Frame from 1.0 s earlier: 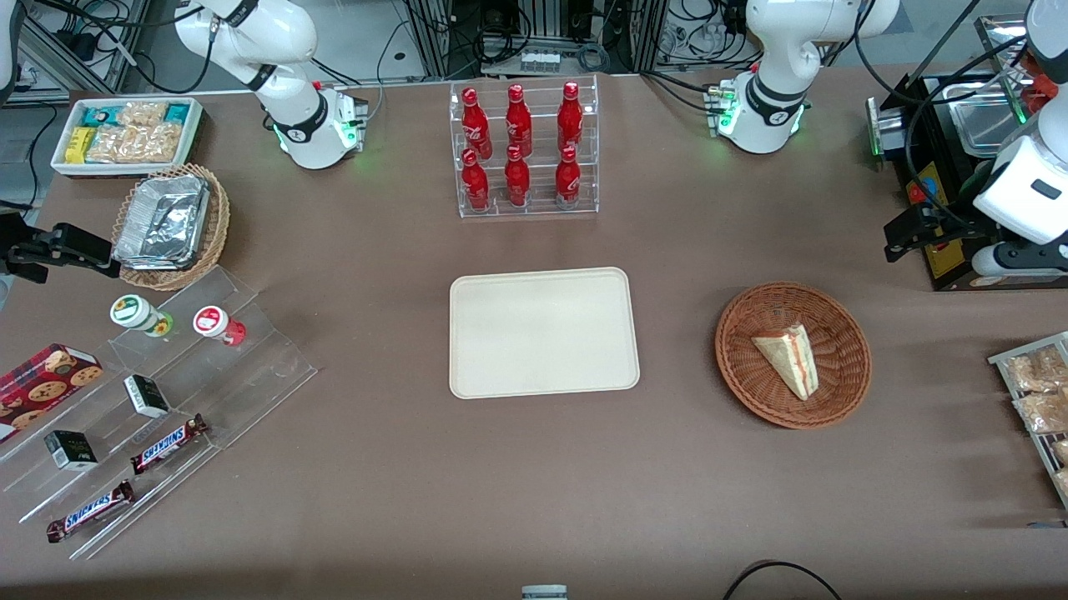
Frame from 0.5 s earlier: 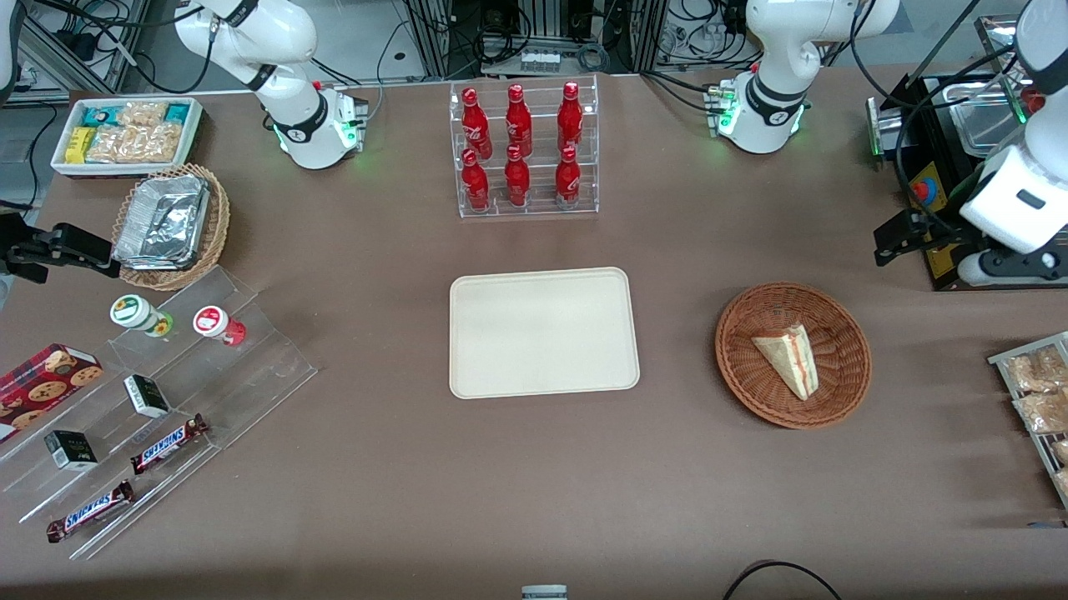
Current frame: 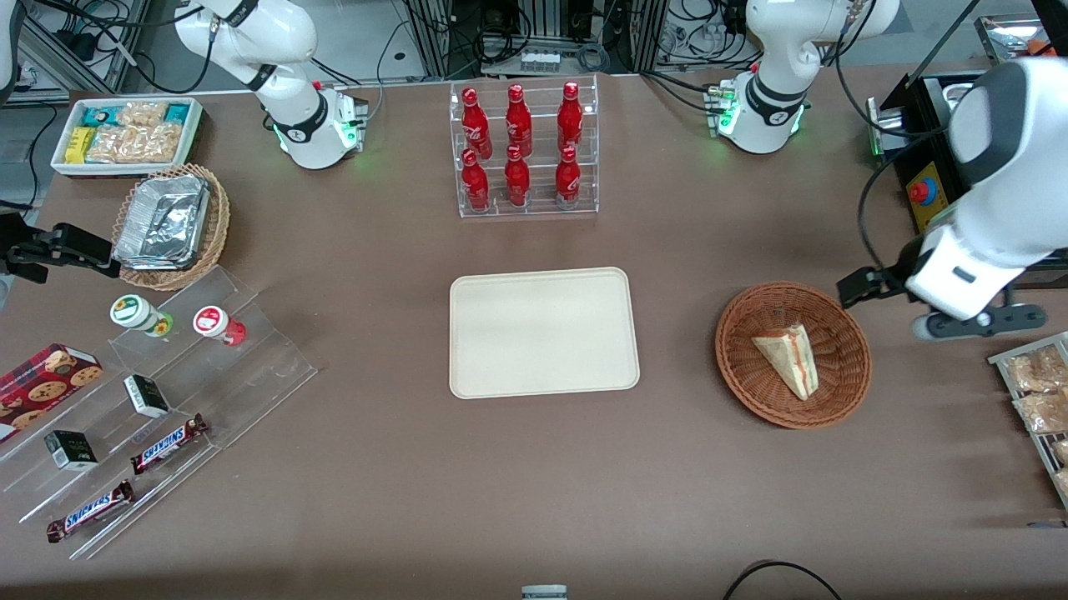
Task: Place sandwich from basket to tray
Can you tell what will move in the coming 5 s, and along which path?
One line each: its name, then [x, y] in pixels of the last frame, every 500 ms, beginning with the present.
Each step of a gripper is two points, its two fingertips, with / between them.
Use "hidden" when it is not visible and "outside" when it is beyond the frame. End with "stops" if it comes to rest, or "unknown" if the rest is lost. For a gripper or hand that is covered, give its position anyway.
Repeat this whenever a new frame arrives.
wrapped triangular sandwich: [789, 358] [789, 358] [789, 358] [789, 358] [789, 358] [789, 358] [792, 363] [782, 361] [683, 355] [589, 345] [566, 332]
gripper: [845, 303]/[906, 296] [805, 329]/[855, 313] [785, 336]/[828, 318] [780, 341]/[821, 323] [774, 349]/[814, 332] [772, 352]/[806, 337] [783, 351]/[795, 345] [786, 343]/[794, 340] [677, 327]/[686, 325] [584, 315]/[592, 315] [561, 302]/[569, 302]

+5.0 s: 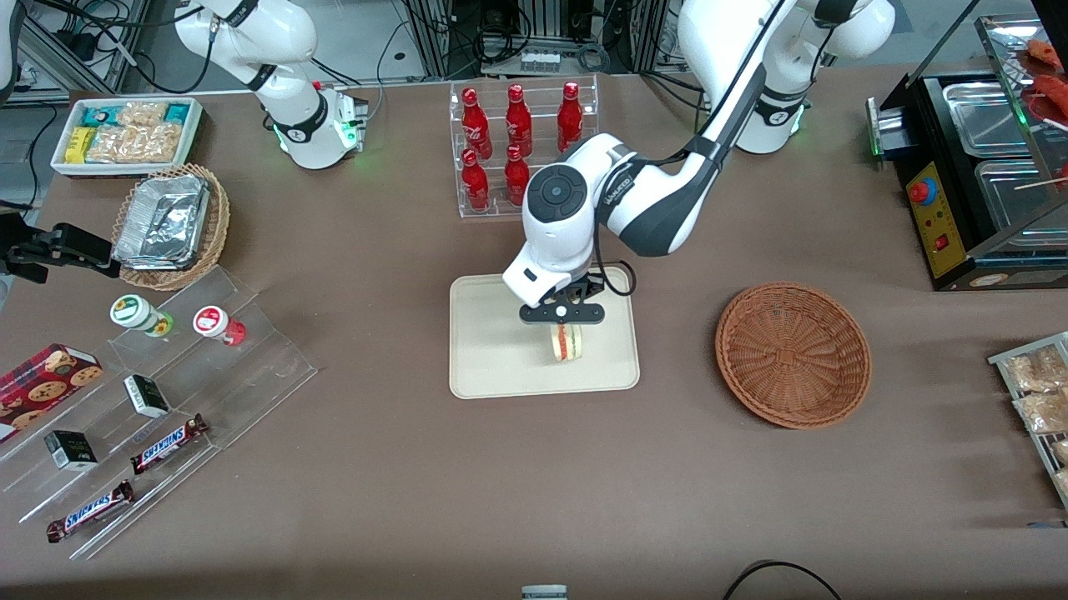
wrapped triangular sandwich: [566, 332] [557, 328] [541, 324] stops
gripper: [561, 302]/[569, 302] [554, 301]/[562, 301] [540, 300]/[547, 300] [539, 304]/[547, 304] [534, 304]/[551, 304] [521, 305]/[568, 305] [542, 305]/[596, 302] [596, 303]/[653, 294] [698, 312]/[758, 298] [789, 305]/[853, 294] [833, 276]/[898, 269]

